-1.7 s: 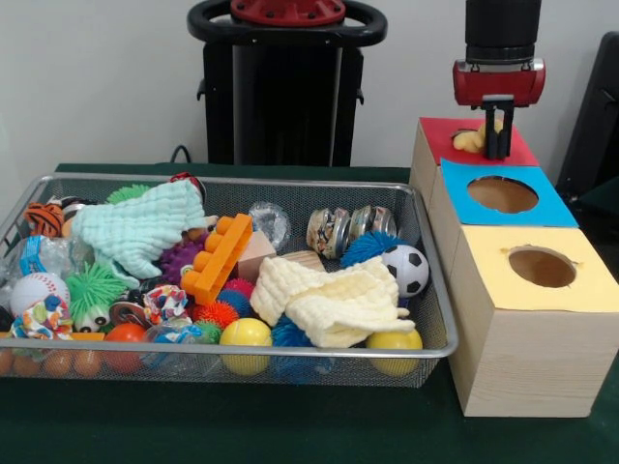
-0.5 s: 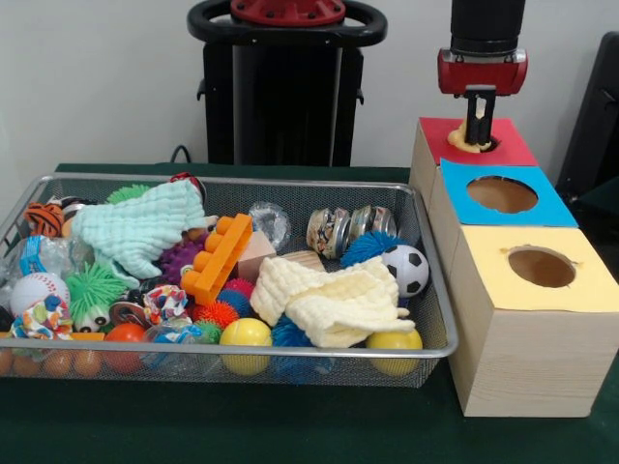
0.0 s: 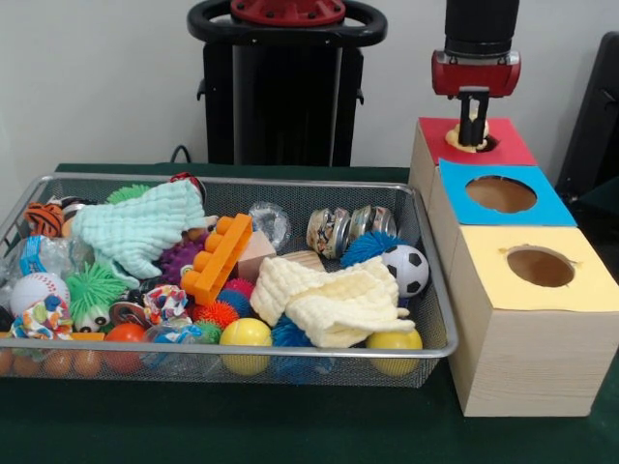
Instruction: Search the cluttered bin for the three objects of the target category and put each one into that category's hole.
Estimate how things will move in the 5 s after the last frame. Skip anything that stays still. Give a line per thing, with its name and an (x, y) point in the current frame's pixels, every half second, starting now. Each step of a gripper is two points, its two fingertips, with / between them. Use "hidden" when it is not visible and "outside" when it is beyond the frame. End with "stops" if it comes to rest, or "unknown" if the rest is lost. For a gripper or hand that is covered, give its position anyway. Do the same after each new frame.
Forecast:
gripper: (467, 140)/(467, 140) (462, 160)/(462, 160) (455, 179)/(455, 179) (455, 179)/(455, 179) (457, 159)/(457, 159) (472, 124)/(472, 124) (481, 106)/(481, 106) (462, 108)/(462, 108) (413, 116)/(413, 116) (373, 118)/(373, 118) (341, 119)/(341, 119)

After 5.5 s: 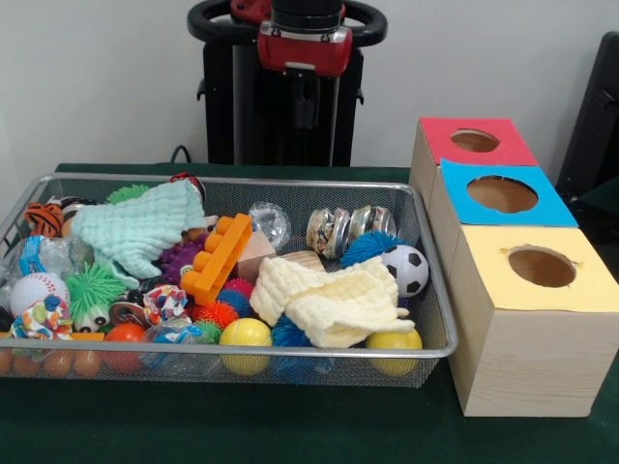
gripper: (303, 122)/(303, 122) (283, 123)/(283, 123) (256, 135)/(256, 135) (228, 152)/(228, 152) (199, 163)/(199, 163) (173, 168)/(173, 168) (157, 179)/(157, 179) (136, 185)/(136, 185) (112, 188)/(112, 188) (91, 192)/(91, 192) (61, 202)/(61, 202)

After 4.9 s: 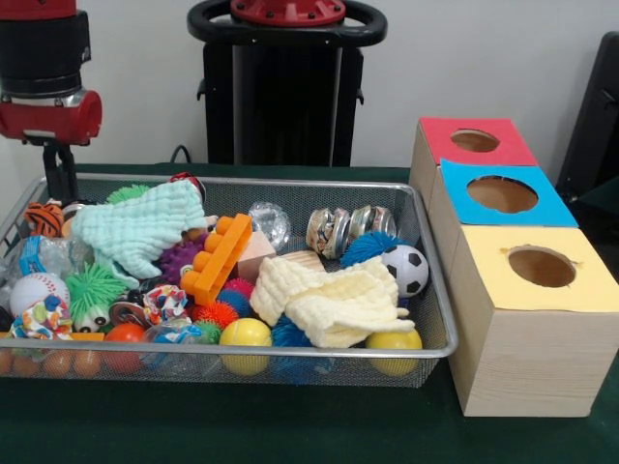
gripper: (66, 199)/(66, 199) (68, 212)/(39, 209) (70, 213)/(33, 210) (65, 210)/(28, 207) (64, 209)/(27, 205) (64, 211)/(26, 207) (59, 216)/(22, 211) (64, 221)/(28, 217) (76, 234)/(42, 230) (77, 235)/(42, 231) (58, 215)/(23, 209)

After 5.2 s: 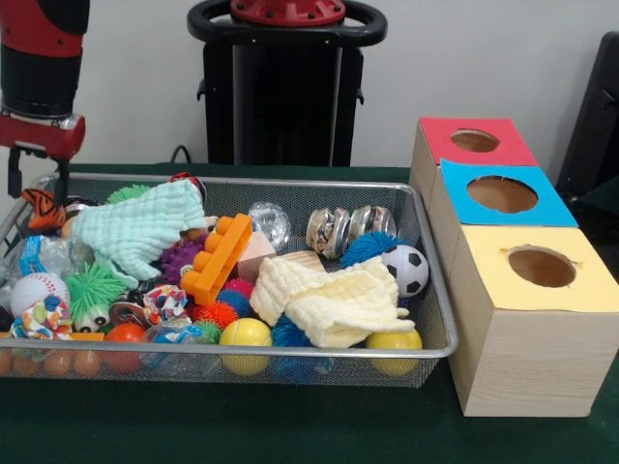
orange striped tiger plush: (45, 210) (51, 208) (60, 208) (65, 208) (60, 203) (57, 193) (61, 178) (87, 160) (138, 148) (200, 141) (243, 133)
gripper: (53, 205)/(18, 199) (64, 205)/(30, 200) (92, 213)/(59, 209) (89, 211)/(58, 207) (65, 204)/(65, 204) (61, 195)/(61, 195) (66, 176)/(66, 176) (91, 158)/(91, 158) (139, 144)/(139, 144) (213, 140)/(213, 140) (246, 128)/(246, 128)

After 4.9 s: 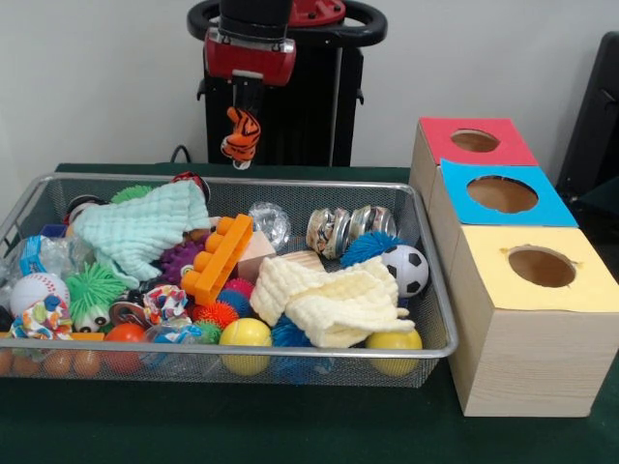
orange striped tiger plush: (241, 136) (251, 121) (268, 115) (313, 109) (365, 93) (384, 72) (403, 62) (433, 58) (448, 63) (448, 78) (446, 101)
gripper: (244, 131)/(244, 131) (255, 116)/(255, 116) (271, 110)/(271, 110) (318, 103)/(318, 103) (366, 87)/(366, 87) (383, 66)/(383, 66) (400, 59)/(400, 59) (433, 53)/(433, 53) (446, 58)/(446, 58) (447, 75)/(447, 75) (444, 100)/(444, 100)

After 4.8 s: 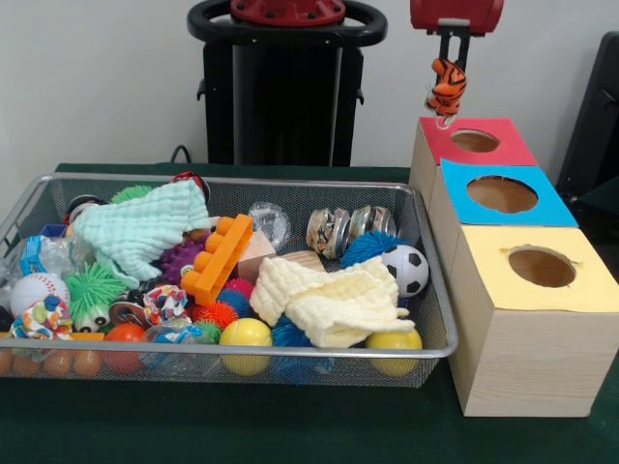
orange striped tiger plush: (446, 88) (449, 113) (468, 122) (496, 115) (484, 105) (471, 103) (475, 106) (484, 109) (486, 111) (486, 116) (485, 120)
gripper: (445, 85)/(445, 85) (447, 108)/(447, 108) (465, 118)/(465, 118) (496, 111)/(496, 111) (487, 101)/(487, 101) (468, 98)/(468, 98) (473, 105)/(473, 105) (482, 105)/(482, 105) (486, 104)/(486, 104) (484, 110)/(484, 110) (483, 114)/(483, 114)

